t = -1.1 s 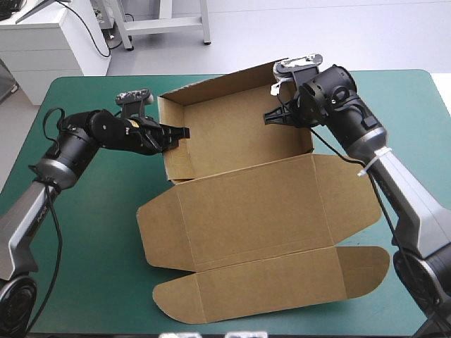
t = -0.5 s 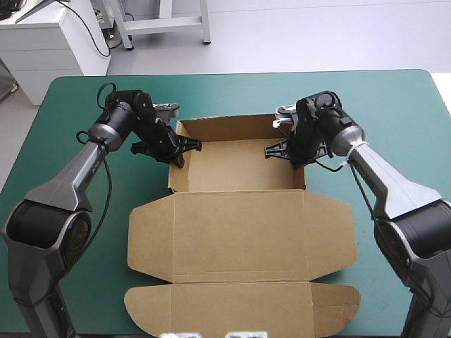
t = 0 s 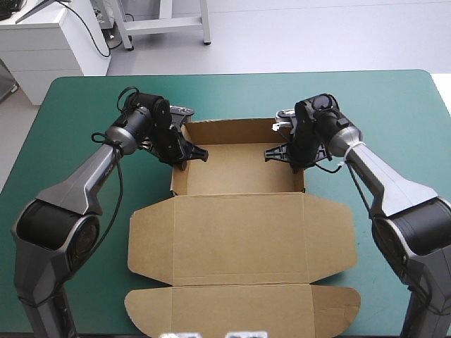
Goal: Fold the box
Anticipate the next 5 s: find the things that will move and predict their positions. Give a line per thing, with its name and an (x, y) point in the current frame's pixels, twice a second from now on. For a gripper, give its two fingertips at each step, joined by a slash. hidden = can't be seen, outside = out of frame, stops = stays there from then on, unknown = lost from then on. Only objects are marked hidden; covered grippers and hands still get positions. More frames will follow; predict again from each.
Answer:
brown cardboard box with lid: (241, 232) (248, 232) (247, 232) (243, 230) (243, 230) (243, 230) (246, 228) (260, 221) (312, 203) (374, 188) (376, 193)
left gripper: (178, 168)/(183, 170) (178, 169)/(189, 173) (165, 147)/(185, 153) (149, 125)/(170, 130) (114, 169)/(143, 173) (79, 213)/(117, 216) (51, 248)/(96, 251) (46, 257)/(91, 259) (39, 258)/(86, 261) (34, 251)/(82, 254) (35, 249)/(82, 251)
right gripper: (295, 173)/(300, 172) (295, 172)/(306, 170) (287, 164)/(311, 160) (282, 149)/(308, 145) (284, 158)/(309, 154) (285, 167)/(311, 163) (289, 171)/(312, 168) (303, 162)/(314, 160) (366, 150)/(371, 149) (442, 150)/(447, 151) (440, 164)/(450, 166)

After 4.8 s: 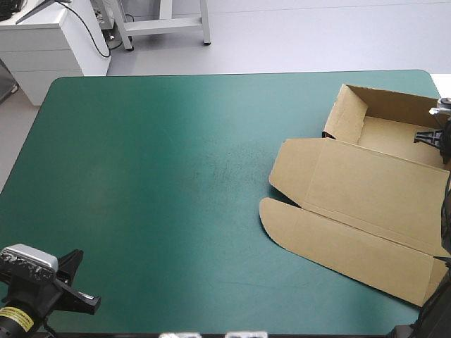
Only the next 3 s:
brown cardboard box with lid: (377, 192) (376, 193) (368, 188) stops
left gripper: (35, 249)/(82, 251) (35, 249)/(82, 251) (38, 254)/(85, 257) (39, 255)/(86, 258) (35, 257)/(83, 259) (27, 269)/(80, 265) (24, 273)/(78, 268)
right gripper: (445, 164)/(450, 165) (434, 164)/(450, 168) (397, 133)/(424, 134) (372, 150)/(407, 147) (390, 213)/(433, 210) (398, 236)/(446, 235) (399, 252)/(450, 252)

